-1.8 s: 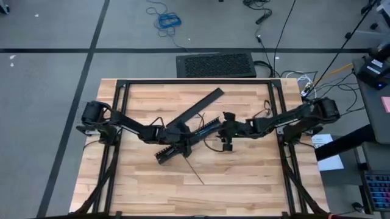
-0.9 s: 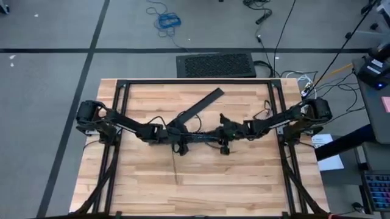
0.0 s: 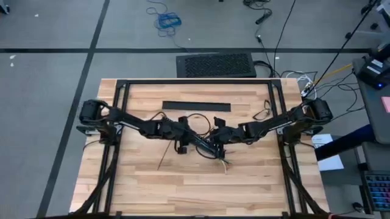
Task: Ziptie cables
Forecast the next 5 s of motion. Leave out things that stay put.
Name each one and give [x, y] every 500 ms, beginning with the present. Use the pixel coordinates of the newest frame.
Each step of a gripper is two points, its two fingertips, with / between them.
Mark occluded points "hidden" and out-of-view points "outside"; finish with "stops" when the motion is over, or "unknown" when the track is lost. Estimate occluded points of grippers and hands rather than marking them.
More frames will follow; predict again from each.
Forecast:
black zip tie: [168, 149] [168, 148] [173, 154] [177, 160] [180, 164] [180, 164] [180, 166] stops
left gripper: [195, 137]/[196, 134] [200, 135]/[201, 131] [202, 136]/[202, 132] [203, 138]/[203, 134] [203, 139]/[203, 135] [203, 140]/[203, 136] [203, 141]/[203, 138] [202, 144]/[202, 140] stops
right gripper: [208, 144]/[209, 139] [208, 144]/[208, 139] [206, 143]/[206, 139] [204, 143]/[204, 138] [202, 141]/[202, 137] stops

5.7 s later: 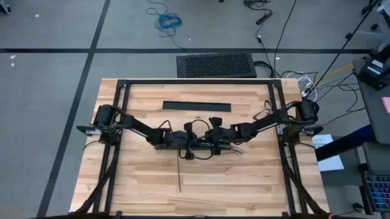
black zip tie: [204, 144] [204, 147] [205, 151] [205, 152] [204, 148] [204, 146] [205, 151] [205, 147] [205, 148] [200, 146] [201, 141]

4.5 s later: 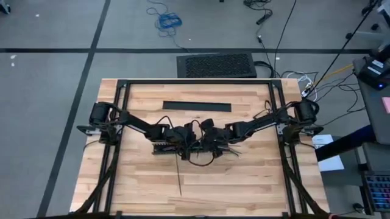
long black duct cover: [197, 106] [197, 106] [197, 106] [197, 106] [196, 105] [196, 104] [202, 101] [209, 102] [207, 108] [205, 110] [203, 111]
black zip tie: [200, 146] [201, 141] [202, 137] [202, 135] [202, 132] stops
left gripper: [195, 147]/[195, 144] [195, 143]/[197, 138] [192, 141]/[195, 133] [175, 145]/[179, 132] [173, 145]/[175, 141] [173, 144]/[175, 140] [173, 140]/[174, 131] [176, 132]/[176, 118] [179, 125]/[182, 115] [180, 123]/[185, 114] [181, 119]/[184, 109]
right gripper: [202, 144]/[200, 141] [204, 141]/[203, 138] [207, 133]/[207, 128] [214, 110]/[214, 102] [222, 110]/[221, 102] [219, 108]/[219, 102] [220, 106]/[220, 101] [221, 108]/[222, 104] [219, 116]/[221, 112] stops

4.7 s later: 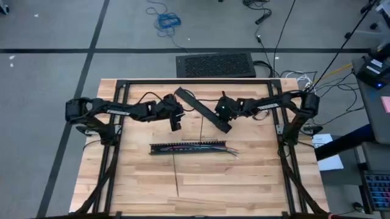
long black duct cover: [204, 110] [202, 112] [202, 116] [203, 119] [205, 120] [206, 121] [208, 122] [207, 122] [206, 120] [205, 119] [212, 117]
left gripper: [180, 123]/[185, 114] [181, 116]/[184, 106] [185, 115]/[186, 107] [188, 118]/[190, 112] [188, 118]/[190, 111] [186, 118]/[189, 110] [182, 120]/[185, 113] [183, 121]/[186, 115] [186, 123]/[188, 116] [188, 123]/[189, 117] [194, 118]/[194, 112]
right gripper: [216, 118]/[218, 114] [219, 119]/[221, 115] [219, 122]/[220, 118] [218, 125]/[219, 121] [219, 127]/[220, 122] [219, 126]/[220, 121] [219, 125]/[220, 120] [218, 124]/[218, 120] [216, 123]/[216, 119] [216, 123]/[216, 119] [223, 122]/[224, 116]

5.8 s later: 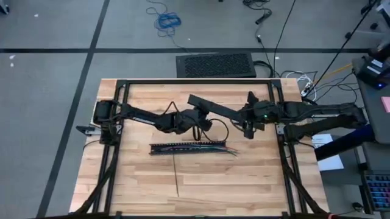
black slotted cable duct: [188, 148] [188, 148] [188, 148] [188, 148] [188, 148] [188, 148] [188, 148] [182, 137] [176, 134] stops
long black duct cover: [225, 112] [226, 113] [227, 114] [229, 113] [238, 113] [246, 116] [247, 119] [246, 120] [244, 120] [238, 122] [233, 121]
bundle of colored wires: [199, 148] [199, 148] [199, 148] [199, 148] [199, 148] [199, 148] [199, 148] [192, 136] [186, 132] stops
black zip tie: [175, 172] [175, 172] [175, 172] [175, 172] [175, 172] [175, 172] [175, 172] [169, 161] stops
black zip tie: [201, 131] [201, 131] [201, 131] [201, 131] [201, 131] [201, 131] [201, 130] [194, 121] [185, 113] stops
left gripper: [205, 110]/[202, 103] [205, 111]/[203, 104] [205, 111]/[203, 105] [203, 113]/[201, 105] [195, 124]/[193, 113] [191, 150]/[191, 137] [189, 153]/[189, 144] [185, 142]/[185, 134] [174, 139]/[173, 131] [177, 136]/[175, 128] [182, 135]/[180, 127]
right gripper: [238, 120]/[239, 112] [232, 119]/[234, 111] [227, 118]/[230, 111] [229, 116]/[231, 110] [234, 116]/[235, 108] [238, 119]/[239, 111] [238, 123]/[239, 115] [238, 124]/[238, 116] [236, 124]/[236, 116] [231, 127]/[230, 119] [227, 126]/[225, 118]

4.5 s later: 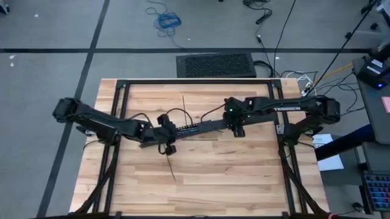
black slotted cable duct: [176, 134] [174, 134] [174, 134] [173, 134] [173, 134] [171, 138] [169, 141] stops
long black duct cover: [238, 122] [233, 121] [230, 122] [230, 122] [230, 121] [232, 122] [232, 127] [234, 128] [235, 128] [234, 128] [231, 128]
bundle of colored wires: [186, 132] [184, 132] [183, 132] [183, 132] [183, 132] [181, 137] stops
black zip tie: [168, 159] [167, 159] [166, 159] [166, 159] [166, 159] [161, 162] [157, 165] stops
black zip tie: [185, 112] [183, 112] [182, 112] [182, 112] [182, 112] [182, 117] [179, 119] [179, 119] [179, 114] stops
left gripper: [177, 136]/[175, 128] [182, 135]/[180, 127] [186, 132]/[185, 127] [191, 128]/[190, 123] [189, 130]/[188, 126] [187, 134]/[186, 130] [186, 134]/[186, 130] [188, 136]/[187, 132] [190, 134]/[190, 130] [198, 136]/[197, 131] [200, 137]/[199, 131]
right gripper: [231, 127]/[230, 119] [227, 126]/[225, 118] [225, 127]/[224, 119] [225, 127]/[224, 119] [225, 126]/[224, 118] [226, 126]/[225, 119] [226, 131]/[225, 124] stops

